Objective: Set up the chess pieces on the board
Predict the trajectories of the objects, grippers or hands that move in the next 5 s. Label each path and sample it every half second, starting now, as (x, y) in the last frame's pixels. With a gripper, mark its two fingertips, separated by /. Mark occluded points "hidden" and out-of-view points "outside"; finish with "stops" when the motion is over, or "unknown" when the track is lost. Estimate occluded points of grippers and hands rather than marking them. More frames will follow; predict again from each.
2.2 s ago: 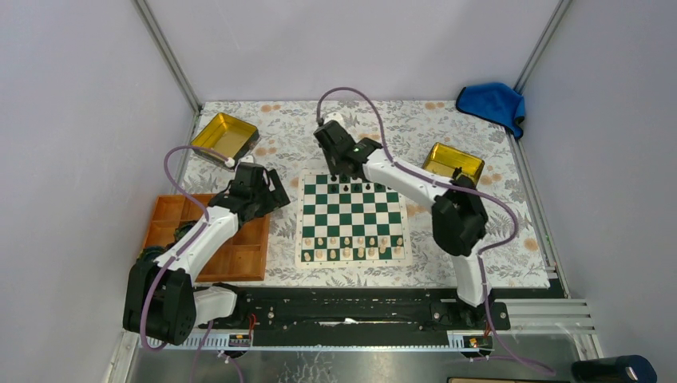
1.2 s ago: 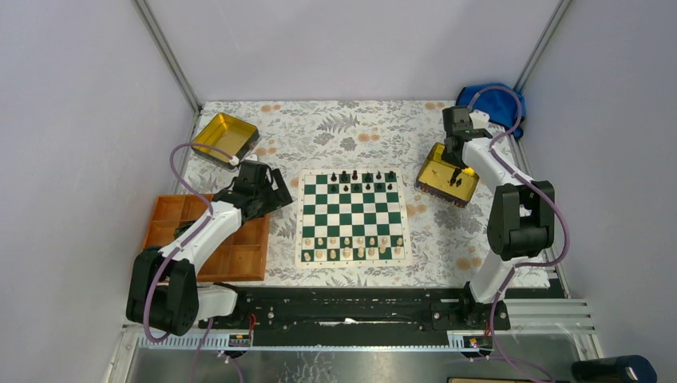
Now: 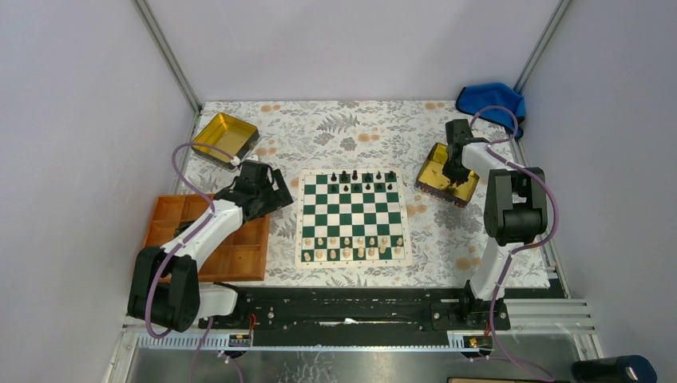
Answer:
black chess rook: (452, 181) (452, 181) (452, 181) (452, 180) hidden hidden hidden hidden (315, 189) stops
robot's right gripper: (454, 178)/(459, 181) (454, 175)/(459, 178) (455, 176)/(459, 178) (457, 176)/(457, 176) (449, 165)/(449, 165) (381, 139)/(381, 139) (324, 167)/(324, 167) (312, 182)/(312, 182) (316, 187)/(316, 187) (315, 192)/(319, 190) (313, 185)/(320, 181)

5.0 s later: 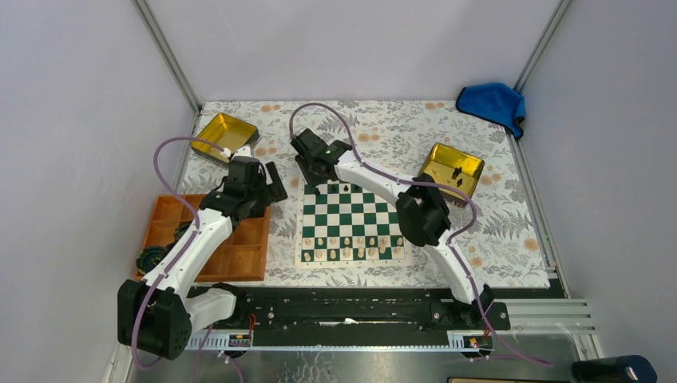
black chess knight: (456, 175) (456, 175) (456, 175) (456, 175) (456, 175) (456, 175) (455, 174) (455, 173) (455, 171) (435, 164) hidden
robot's left gripper: (258, 200)/(285, 191) (284, 186)/(312, 182) (298, 192)/(325, 190) (299, 191)/(326, 190) (301, 187)/(328, 187) (301, 188)/(328, 188) (301, 188)/(328, 188) (301, 188)/(328, 188) (299, 187)/(326, 186) (294, 187)/(322, 186) (282, 192)/(312, 189)
robot's right gripper: (313, 183)/(319, 179) (361, 144)/(370, 142) (436, 155)/(444, 157) (452, 167)/(459, 169) (457, 167)/(463, 170) (456, 166)/(463, 168) (457, 167)/(460, 169) (458, 168)/(458, 168) (458, 165)/(459, 166) (451, 156)/(451, 156) (383, 156)/(384, 156)

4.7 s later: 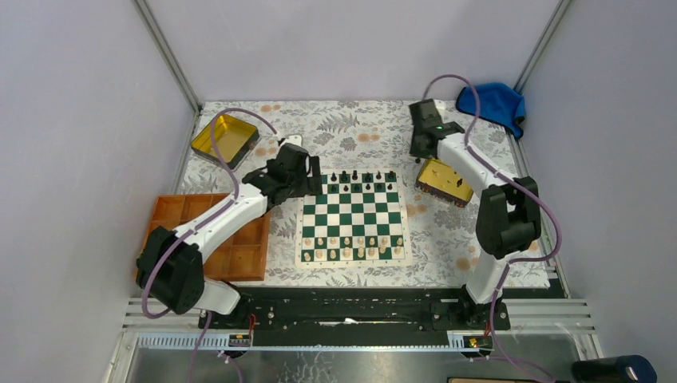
black chess knight: (418, 160) hidden hidden hidden hidden hidden hidden hidden hidden (322, 178) (322, 178)
robot's left gripper: (290, 189)/(319, 187) (275, 193)/(305, 190) (266, 200)/(296, 195) (265, 202)/(295, 198) (265, 204)/(295, 200) (265, 204)/(295, 201) (266, 205)/(296, 202) (265, 206)/(296, 202) (266, 205)/(296, 202) (266, 201)/(297, 197) (280, 199)/(309, 197)
robot's right gripper: (421, 153)/(421, 153) (351, 163)/(352, 163) (318, 159)/(318, 159) (318, 166)/(318, 166) (318, 168)/(319, 168) (318, 171)/(319, 171) (319, 172)/(320, 172) (319, 173)/(321, 172) (317, 174)/(322, 171) (316, 157)/(322, 154) (393, 122)/(400, 122)

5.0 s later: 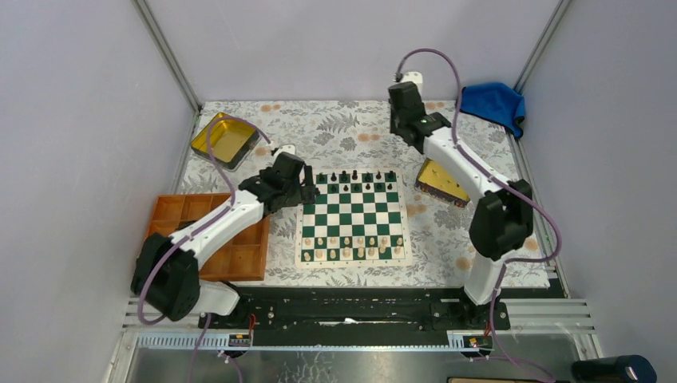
black chess rook: (317, 190) hidden (317, 190) (317, 190) (317, 190) (317, 190) (317, 190) hidden hidden (306, 177) (308, 178)
robot's left gripper: (281, 199)/(310, 196) (296, 189)/(321, 188) (307, 185)/(323, 184) (311, 184)/(321, 184) (313, 187)/(321, 186) (314, 188)/(318, 188) (314, 189)/(317, 189) (310, 182)/(312, 182) (299, 170)/(301, 170) (301, 174)/(304, 173) (304, 174)/(306, 174)
robot's right gripper: (397, 124)/(404, 124) (412, 140)/(419, 140) (414, 138)/(422, 138) (415, 138)/(423, 138) (414, 139)/(421, 139) (413, 140)/(421, 141) stops

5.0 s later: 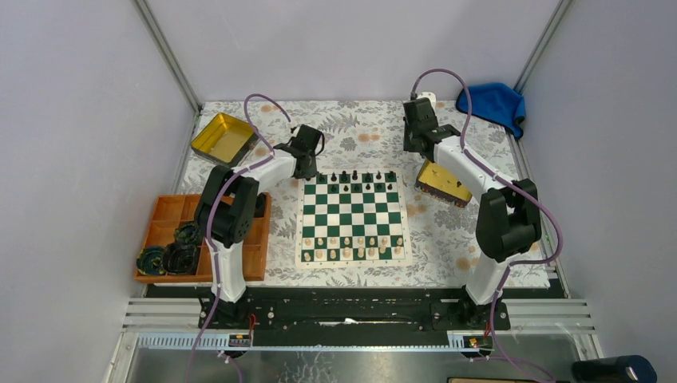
robot's left gripper: (304, 174)/(306, 174) (305, 175)/(308, 175) (302, 175)/(310, 175) (290, 169)/(312, 165) (277, 177)/(302, 169) (277, 183)/(302, 174) stops
robot's right gripper: (411, 144)/(418, 144) (411, 143)/(418, 143) (410, 143)/(418, 143) (430, 142)/(437, 143) (461, 159)/(468, 162) (456, 167)/(463, 170) (459, 164)/(466, 168) (457, 166)/(463, 169) (459, 166)/(462, 167) stops

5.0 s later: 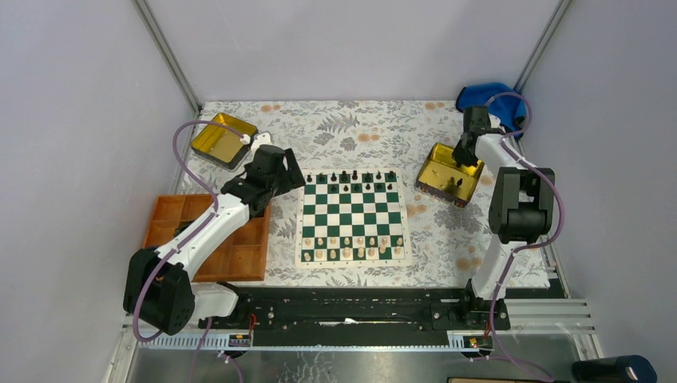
black chess pawn: (459, 164) hidden hidden hidden hidden hidden hidden (320, 188) stops
robot's left gripper: (276, 185)/(301, 176) (273, 185)/(299, 176) (266, 193)/(292, 183) (262, 195)/(288, 185) (262, 197)/(288, 187) stops
robot's right gripper: (460, 162)/(460, 162) (414, 150)/(414, 150) (342, 163)/(342, 163) (319, 180)/(319, 180) (320, 189)/(321, 189) (320, 187)/(320, 187) (321, 188)/(322, 188) (323, 187)/(323, 187) (321, 185)/(321, 185) stops

